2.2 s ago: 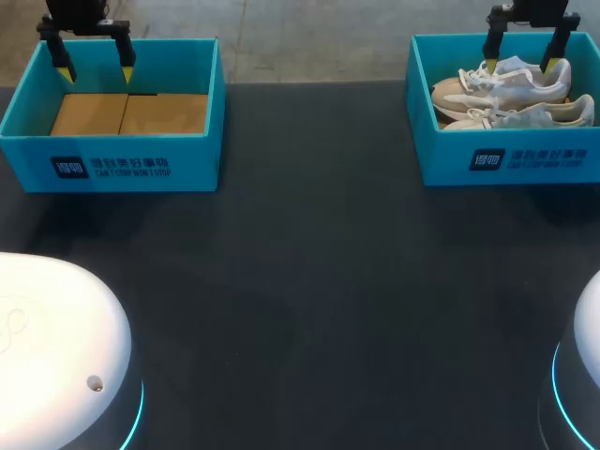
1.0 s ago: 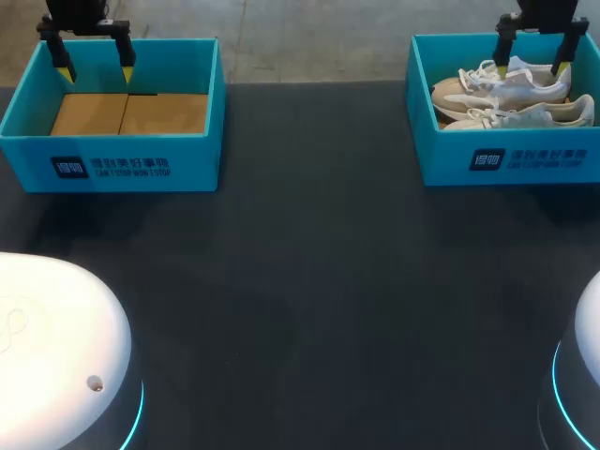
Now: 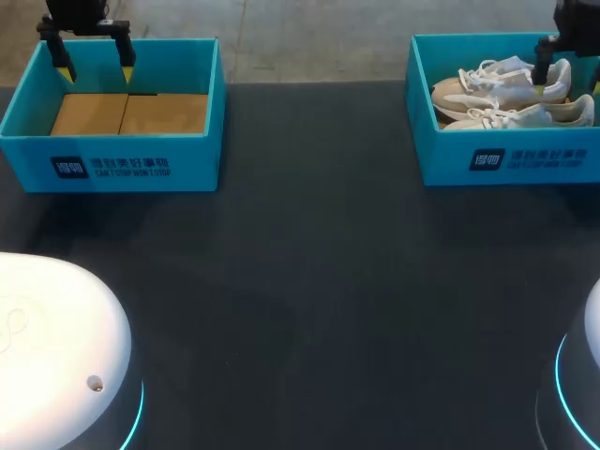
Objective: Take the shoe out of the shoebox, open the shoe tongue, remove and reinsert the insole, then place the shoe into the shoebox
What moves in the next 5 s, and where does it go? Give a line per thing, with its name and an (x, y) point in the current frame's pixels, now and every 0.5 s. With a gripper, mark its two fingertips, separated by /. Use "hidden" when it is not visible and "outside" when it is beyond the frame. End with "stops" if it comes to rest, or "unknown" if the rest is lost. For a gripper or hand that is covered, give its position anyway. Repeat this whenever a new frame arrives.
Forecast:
robot's right gripper: (541, 95)/(588, 92) (561, 97)/outside (572, 99)/outside (574, 104)/outside (573, 110)/outside (569, 118)/(598, 115) (567, 125)/(595, 122) (565, 124)/(598, 120) (565, 129)/(597, 126) (561, 135)/(593, 132) (571, 137)/(589, 136)

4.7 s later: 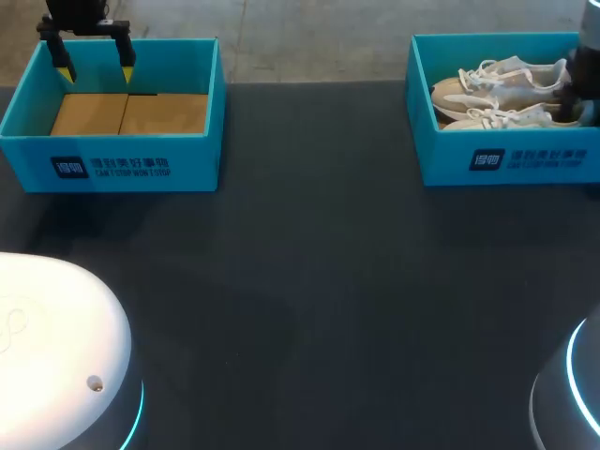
white sneaker: (517, 129) (516, 129) (516, 127) (521, 113) (526, 99) (537, 77) (533, 60) (525, 51) (521, 51) (500, 65) (471, 94)
robot's right gripper: (565, 136)/(591, 134) (573, 137)/(588, 136) (576, 135)/(586, 135) (581, 120)/(589, 119) (590, 99)/(598, 98) outside outside outside outside (590, 64)/outside (564, 96)/(576, 97)

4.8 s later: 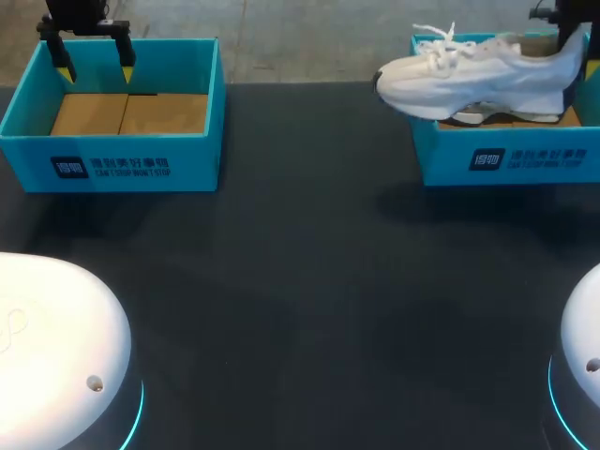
white sneaker: (481, 78) (456, 119) (439, 144) (418, 165) (382, 197) (347, 232) (327, 257) (314, 285) (305, 296) (302, 300) (301, 301)
robot's right gripper: (571, 79)/(582, 79) (552, 125)/(563, 126) (529, 155)/(540, 156) (518, 167)/(529, 168) (469, 205)/(480, 206) (436, 232)/(446, 233) (416, 258)/(426, 259) (403, 283)/(413, 284) (393, 294)/(402, 294) (387, 302)/(396, 303) (386, 304)/(395, 305)

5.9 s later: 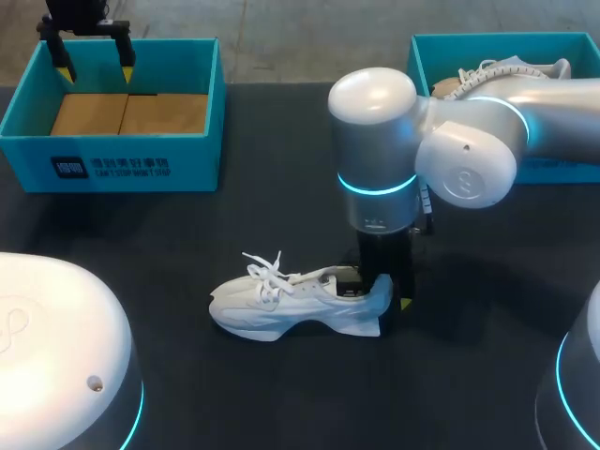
robot's right gripper: (379, 303)/(401, 305) (359, 287)/(411, 292) (365, 266)/(420, 272) (381, 246)/(437, 244) (419, 242)/(473, 231) (435, 240)/(481, 232) (439, 244)/(476, 228) (457, 259)/(477, 230) (463, 260)/(481, 231) (458, 267)/(473, 230) (475, 272)/(479, 231)

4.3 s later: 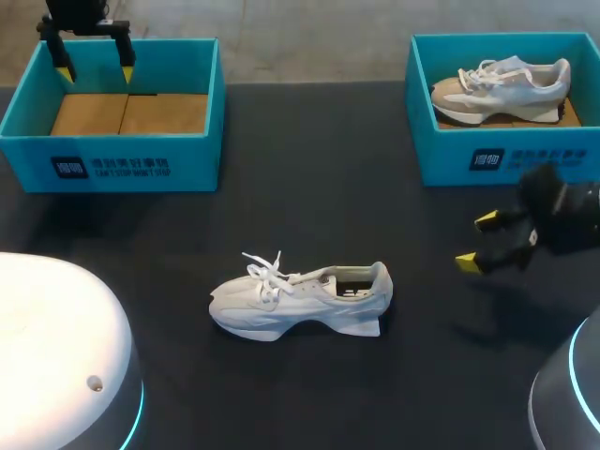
robot's right gripper: (461, 262)/(478, 229) (465, 270)/(473, 230) (497, 284)/(498, 242) (502, 299)/(500, 255) (496, 300)/(494, 257) (496, 301)/(495, 257) (479, 314)/(479, 270) (451, 323)/(454, 278) (423, 319)/(427, 277) (401, 320)/(405, 279) (384, 321)/(389, 280)

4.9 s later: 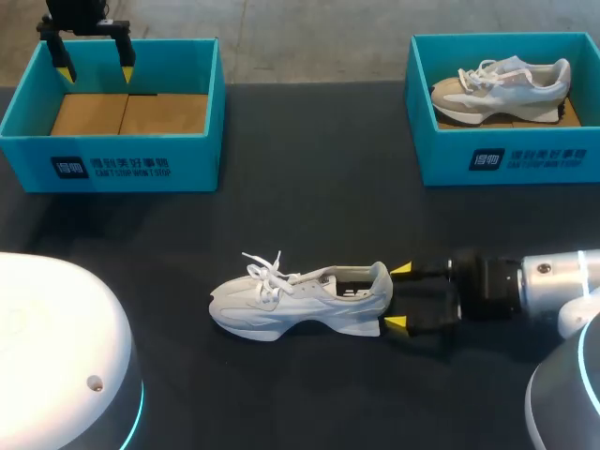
robot's left gripper: (77, 79)/(126, 78) (77, 79)/(126, 78) (77, 79)/(126, 78) (77, 79)/(126, 78) (77, 79)/(126, 78) (77, 79)/(126, 78) (77, 79)/(126, 78) (77, 79)/(126, 78) (86, 80)/(135, 78) (125, 88)/(178, 83) (185, 129)/(237, 130)
robot's right gripper: (386, 320)/(392, 279) (375, 321)/(381, 280) (371, 322)/(377, 281) (363, 322)/(369, 282) (357, 322)/(362, 281) (353, 321)/(357, 280) (348, 319)/(352, 280) stops

